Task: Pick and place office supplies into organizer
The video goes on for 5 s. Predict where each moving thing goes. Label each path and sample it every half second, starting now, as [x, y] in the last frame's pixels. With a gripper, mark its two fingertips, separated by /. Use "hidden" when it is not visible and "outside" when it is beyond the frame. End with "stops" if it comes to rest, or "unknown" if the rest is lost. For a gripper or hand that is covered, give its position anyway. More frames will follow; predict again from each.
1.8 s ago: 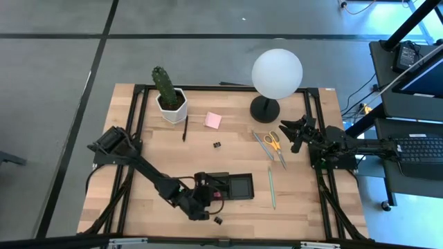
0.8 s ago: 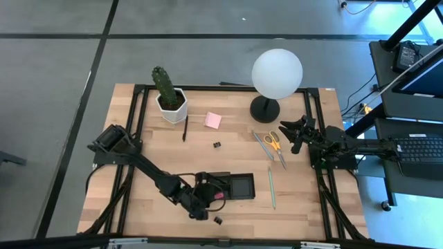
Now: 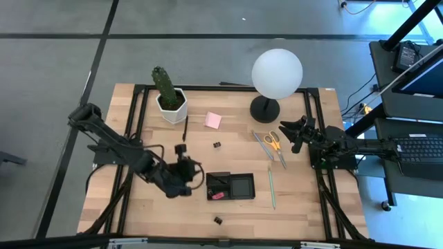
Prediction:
light blue pen: [263, 146] [263, 146] [263, 146] [263, 146] [263, 146] [263, 146] [263, 146] [263, 146] [262, 145] [255, 142] [248, 139]
robot's left gripper: [201, 163]/[202, 168] [193, 155]/[194, 159] [191, 154]/[192, 157] [191, 147]/[191, 150] [190, 140]/[191, 143] [190, 141]/[191, 144] stops
robot's right gripper: [279, 127]/[280, 123] [279, 127]/[281, 123] [279, 127]/[281, 122] [274, 131]/[275, 126] [262, 130]/[265, 126] [253, 130]/[257, 127] [251, 135]/[255, 131] [250, 132]/[254, 129] [251, 133]/[252, 132] [251, 132]/[252, 132] [246, 129]/[246, 129]

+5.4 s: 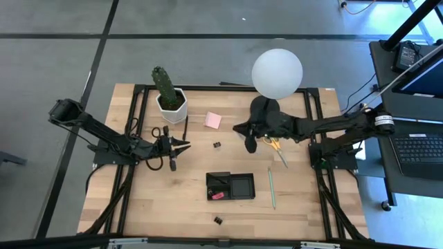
light blue pen: [243, 137] [234, 152] [225, 164] [217, 176] stops
robot's right gripper: [233, 129]/[233, 129] [231, 142]/[230, 141] [222, 156]/[222, 156] [206, 171]/[206, 170] [206, 175]/[206, 174] [206, 175]/[205, 174] [207, 178]/[205, 172] [227, 171]/[225, 163] [255, 164]/[257, 158] [265, 161]/[271, 157] [266, 169]/[272, 166]

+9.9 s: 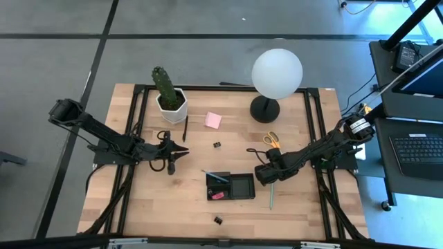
mint green pen: [272, 188] [277, 189] [280, 187] hidden hidden [224, 174] [223, 173] [220, 175] [217, 176] stops
robot's right gripper: [270, 169]/[274, 168] [272, 169]/[272, 169] [270, 169]/[270, 168] [254, 159]/[254, 159] [225, 152]/[225, 152] [211, 169]/[211, 169] [213, 163]/[213, 163] [216, 163]/[216, 163] [214, 167]/[214, 167] [214, 169]/[214, 164] [235, 166]/[235, 157]

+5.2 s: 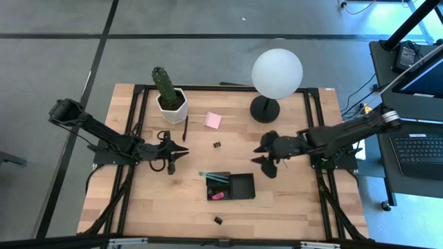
yellow-handled scissors: [276, 147] [276, 147] [276, 147] [276, 147] [275, 146] [275, 146] [275, 147] [274, 150] [270, 151] [246, 155] [222, 158]
robot's right gripper: [252, 160]/[254, 153] [263, 146]/[269, 140] [267, 141]/[273, 136] [268, 138]/[274, 133] [268, 142]/[274, 137] [267, 144]/[273, 140] [269, 143]/[273, 140] [270, 143]/[271, 141] [263, 143]/[264, 141] [238, 142]/[239, 139] [217, 156]/[217, 152]

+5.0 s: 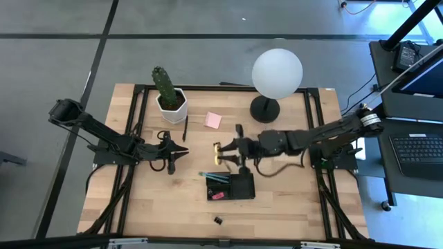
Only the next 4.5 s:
yellow-handled scissors: [222, 158] [215, 171] [213, 177] stops
robot's left gripper: [189, 150]/[189, 152] [189, 150]/[189, 152] [189, 150]/[189, 152] [189, 150]/[189, 152] [191, 158]/[191, 160] [184, 177]/[183, 181] [197, 198]/[192, 207] [214, 215]/[210, 224] [224, 217]/[223, 226] [224, 212]/[225, 221]
robot's right gripper: [217, 156]/[217, 152] [208, 172]/[207, 168] [207, 176]/[207, 173] [208, 178]/[207, 172] [219, 178]/[217, 167] [238, 179]/[238, 167] [252, 174]/[254, 163] [269, 175]/[270, 164] [275, 190]/[271, 180] [277, 191]/[272, 181]

